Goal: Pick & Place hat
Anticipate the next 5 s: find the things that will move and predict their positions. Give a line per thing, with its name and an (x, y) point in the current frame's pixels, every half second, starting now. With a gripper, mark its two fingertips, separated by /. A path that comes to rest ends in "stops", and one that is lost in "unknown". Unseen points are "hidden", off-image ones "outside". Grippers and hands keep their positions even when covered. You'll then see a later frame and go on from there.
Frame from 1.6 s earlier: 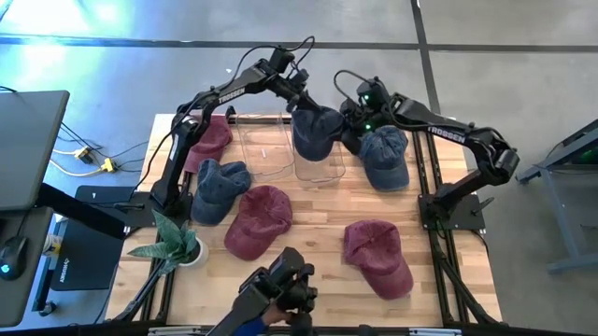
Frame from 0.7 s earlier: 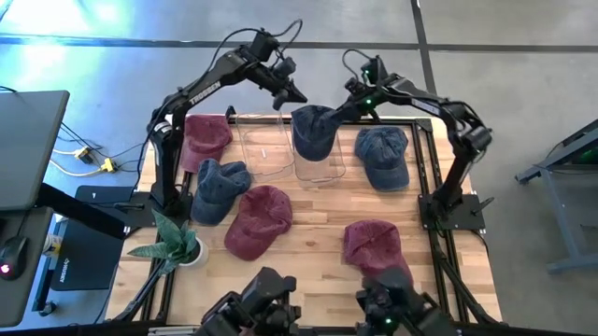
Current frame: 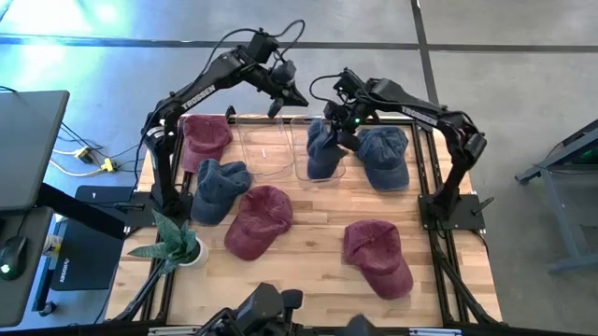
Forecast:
dark blue baseball cap: (324, 149) (322, 167) (320, 184) (340, 195) (360, 205) (375, 221) (369, 243) (369, 242) (367, 240) (360, 240) (354, 241)
robot's left gripper: (307, 105)/(307, 105) (314, 101)/(313, 102) (315, 145)/(309, 146) (315, 177)/(306, 179) (335, 191)/(329, 195) (341, 193)/(339, 199) (358, 207)/(355, 217) (364, 227)/(356, 239) (370, 205)/(366, 218) (368, 226)/(363, 236) (358, 240)/(355, 241)
robot's right gripper: (324, 146)/(324, 145) (326, 152)/(326, 152) (324, 171)/(324, 171) (345, 171)/(345, 171) (367, 192)/(367, 192) (378, 217)/(378, 217) (379, 235)/(379, 235) (376, 233)/(376, 233) (380, 235)/(380, 235) (382, 234)/(382, 234) (387, 235)/(387, 235)

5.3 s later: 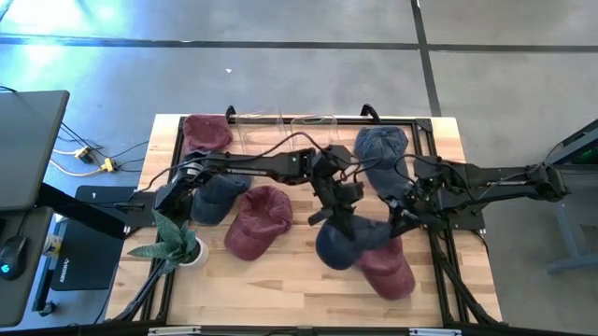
dark blue baseball cap: (350, 241) (355, 229) (365, 227) (368, 233) (367, 234) (368, 233) (370, 232) (373, 231) (376, 231) (375, 234) (373, 230)
robot's left gripper: (355, 240)/(354, 240) (360, 226)/(359, 226) (360, 223)/(360, 223) (356, 228)/(351, 230) (350, 230)/(349, 231) (353, 229)/(352, 229) (355, 222)/(355, 222) (369, 217)/(364, 220) (378, 212)/(374, 218) (383, 212)/(377, 222) (380, 224)/(374, 231)
robot's right gripper: (391, 237)/(386, 234) (395, 237)/(380, 228) (393, 234)/(391, 233) (396, 235)/(395, 234) (399, 236)/(396, 235) (397, 228)/(387, 224) (395, 228)/(395, 228) (391, 226)/(391, 226) (389, 225)/(388, 225) (388, 226)/(388, 226) (383, 219)/(383, 219)

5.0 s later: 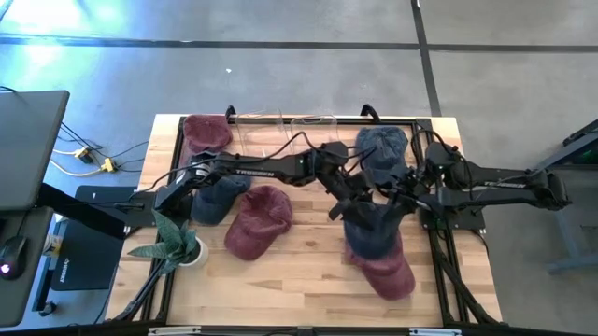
dark blue baseball cap: (373, 230) (371, 231) (368, 228) (350, 190) (332, 153) (317, 124) (317, 128) (315, 132) (314, 135) stops
robot's left gripper: (380, 224)/(374, 231) (379, 226)/(376, 231) (376, 228)/(375, 229) (361, 202)/(361, 202) (349, 137)/(349, 137) (329, 109)/(329, 109) (331, 121)/(331, 121) (330, 122)/(330, 122) (329, 122)/(329, 125) (329, 126)/(329, 126) (329, 129)/(329, 130)
robot's right gripper: (383, 219)/(383, 219) (382, 217)/(382, 217) (385, 219)/(383, 218) (405, 216)/(394, 213) (409, 205)/(399, 202) (399, 198)/(390, 195) (390, 183)/(384, 179) (388, 177)/(382, 174) (386, 179)/(380, 176) (384, 178)/(379, 176) (381, 175)/(377, 173)

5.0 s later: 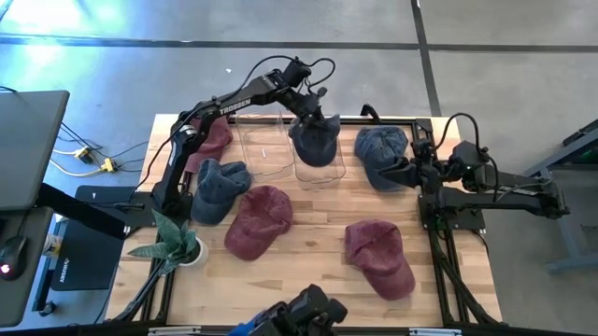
maroon baseball cap: (259, 222) (259, 222) (259, 222) (259, 222) (259, 222) (259, 222) (259, 222) (258, 222) (257, 222) (256, 226) (264, 240)
robot's left gripper: (329, 129)/(329, 130) (328, 125)/(328, 126) (323, 112)/(320, 123) (306, 107)/(307, 119) (278, 133)/(285, 140) (297, 198)/(299, 211) (280, 222)/(282, 230) (251, 206)/(254, 215) (242, 193)/(250, 205) (238, 206)/(243, 216) (257, 226)/(258, 227)
robot's right gripper: (381, 175)/(377, 173) (372, 173)/(370, 172) (372, 178)/(369, 176) (372, 179)/(369, 176) (373, 188)/(370, 184) (378, 214)/(378, 209) (381, 225)/(382, 218) (355, 235)/(358, 229) (330, 233)/(331, 227) (320, 229)/(322, 222) (321, 229)/(324, 222)

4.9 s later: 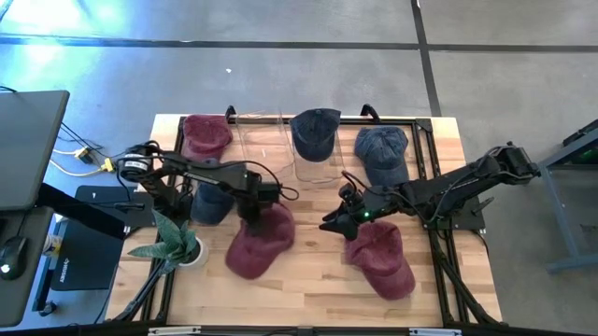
maroon baseball cap: (261, 240) (274, 240) (277, 237) (279, 234) (292, 232) (307, 231) (323, 237) (339, 243) (344, 249) (346, 240) (352, 243)
robot's left gripper: (251, 224)/(252, 225) (273, 224)/(273, 224) (280, 219)/(280, 219) (282, 219)/(282, 219) (286, 215)/(286, 215) (295, 215)/(295, 216) (316, 214)/(308, 226) (335, 208)/(326, 221) (316, 249)/(297, 253) (316, 229)/(307, 231) (339, 209)/(330, 216)
robot's right gripper: (320, 228)/(323, 221) (319, 245)/(323, 236) (303, 246)/(306, 233) (305, 233)/(311, 223) (308, 236)/(308, 236) (324, 232)/(324, 232) (342, 234)/(342, 234) (346, 233)/(346, 233) (352, 224)/(351, 224) (355, 230)/(355, 229) (357, 232)/(357, 232)

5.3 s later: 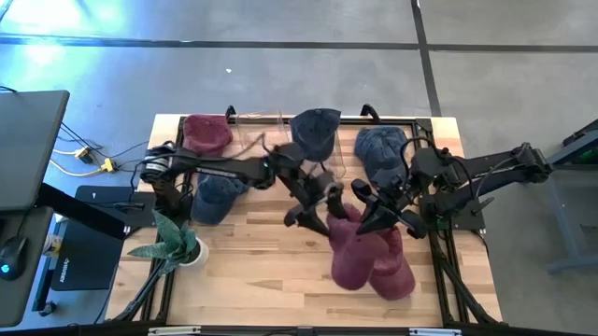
maroon baseball cap: (356, 246) (355, 247) (355, 247) (354, 247) (346, 245) (340, 225) (337, 222) (337, 224) (342, 228) (349, 234) (356, 239)
robot's left gripper: (348, 226)/(332, 238) (337, 242)/(320, 247) (337, 244)/(330, 247) (330, 239)/(329, 240) (332, 228)/(332, 228) (336, 210)/(336, 210) (336, 211)/(336, 211) (335, 212)/(335, 212) (342, 220)/(334, 228) (358, 230)/(347, 236) (344, 233)/(334, 235)
robot's right gripper: (358, 231)/(358, 231) (360, 231)/(360, 231) (366, 229)/(366, 229) (377, 234)/(377, 234) (377, 234)/(373, 232) (358, 223)/(352, 210) (377, 228)/(363, 221) (350, 221)/(348, 218) (357, 223)/(356, 222) (362, 224)/(362, 224) (373, 229)/(372, 228)

